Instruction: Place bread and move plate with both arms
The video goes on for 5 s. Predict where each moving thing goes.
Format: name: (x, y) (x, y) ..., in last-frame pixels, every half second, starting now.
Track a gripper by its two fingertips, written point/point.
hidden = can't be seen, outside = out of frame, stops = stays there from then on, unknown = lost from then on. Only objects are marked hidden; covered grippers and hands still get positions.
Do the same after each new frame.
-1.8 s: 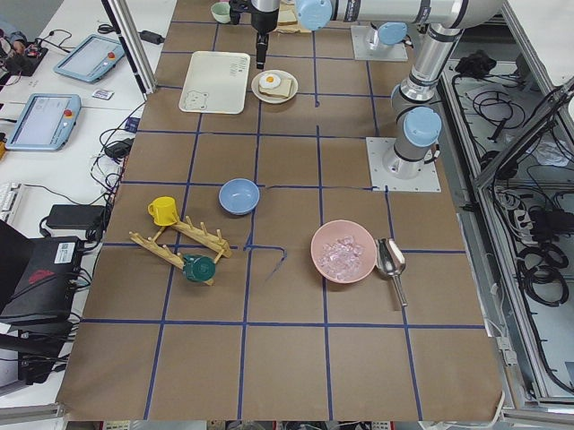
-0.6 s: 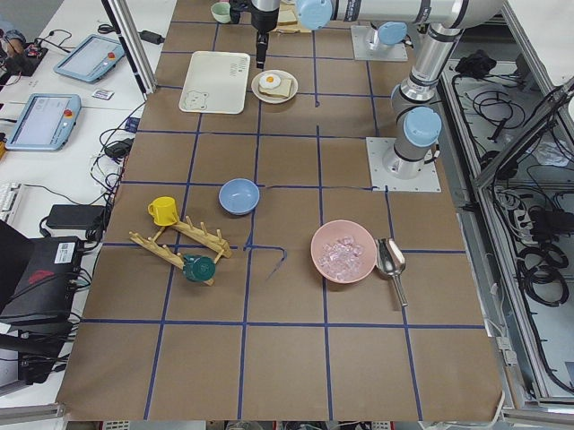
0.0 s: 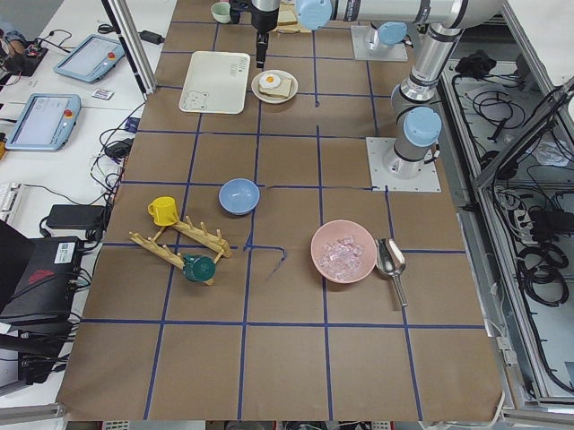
robot's right gripper: outside outside outside outside outside (269, 4)/outside (268, 15)/(274, 4) (269, 21)/(274, 11) (270, 23)/(276, 14) stops

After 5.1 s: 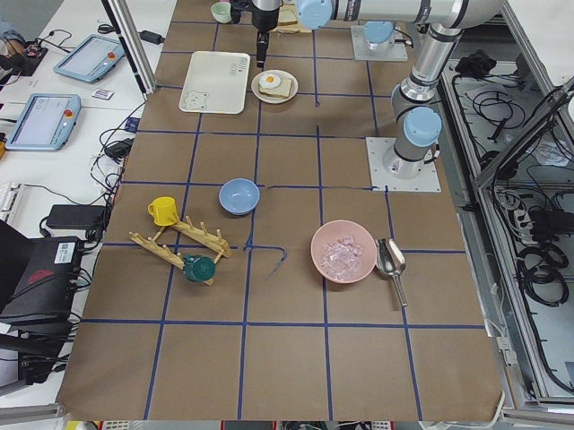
plain bread slice: (286, 17) (286, 15) (286, 11) (285, 2) (279, 18) (275, 36) (272, 56) (273, 66) (277, 70) (277, 75) (275, 79)
robot's right gripper: (274, 24)/(276, 19) (276, 20)/(277, 19) (278, 9)/(278, 8) outside (262, 8)/(263, 7) (260, 32)/(261, 32) (256, 48)/(257, 48) (262, 60)/(263, 60) (266, 64)/(267, 63) (269, 67)/(270, 67) (263, 67)/(266, 65)

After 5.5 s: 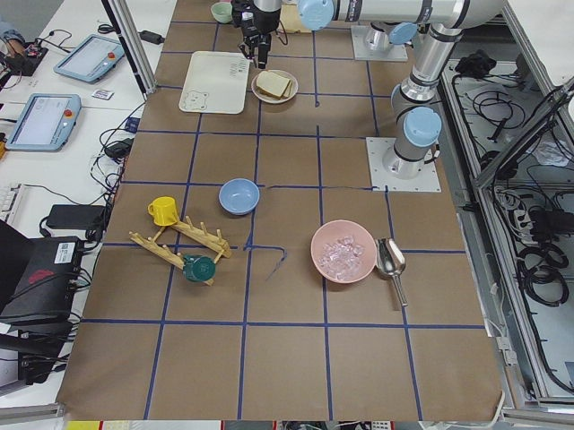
plain bread slice: (273, 83) (273, 83) (273, 83) (273, 83) (273, 83) (273, 83) (273, 83) (273, 83) (269, 82) (263, 76) (252, 69)
round cream plate: (274, 86) (274, 86) (274, 86) (274, 86) (274, 86) (274, 86) (274, 86) (274, 86) (270, 84) (264, 78) (254, 71)
robot's left gripper: (262, 69)/(263, 50) (263, 70)/(264, 50) (261, 77)/(261, 57) (261, 82)/(261, 64) (263, 99)/(262, 81) (266, 106)/(265, 89) (269, 108)/(267, 94) (269, 107)/(268, 98) (269, 102)/(269, 100) (268, 93)/(268, 93) (255, 84)/(255, 83)
robot's right gripper: (256, 65)/(265, 61) (250, 31)/(263, 22) (255, 7)/outside outside outside stops

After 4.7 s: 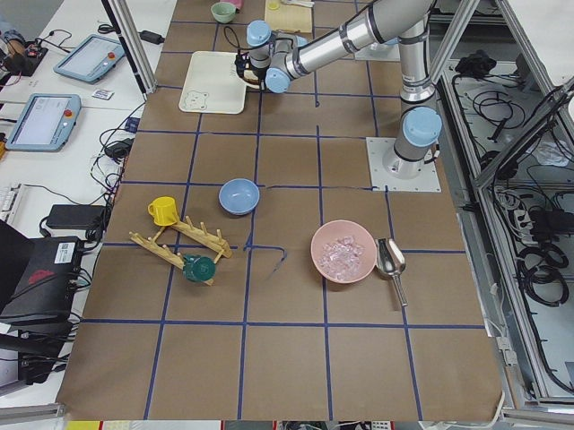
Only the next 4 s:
plain bread slice: (260, 73) (244, 69) (224, 70) (214, 72) stops
round cream plate: (262, 75) (247, 71) (227, 71) (216, 73) stops
robot's left gripper: (265, 89)/(265, 89) (245, 81)/(245, 80) (224, 81)/(224, 80) (216, 88)/(216, 87) (216, 91)/(216, 83) (219, 86)/(220, 70) (244, 61)/(248, 45) (262, 53)/(264, 37) (261, 59)/(262, 42)

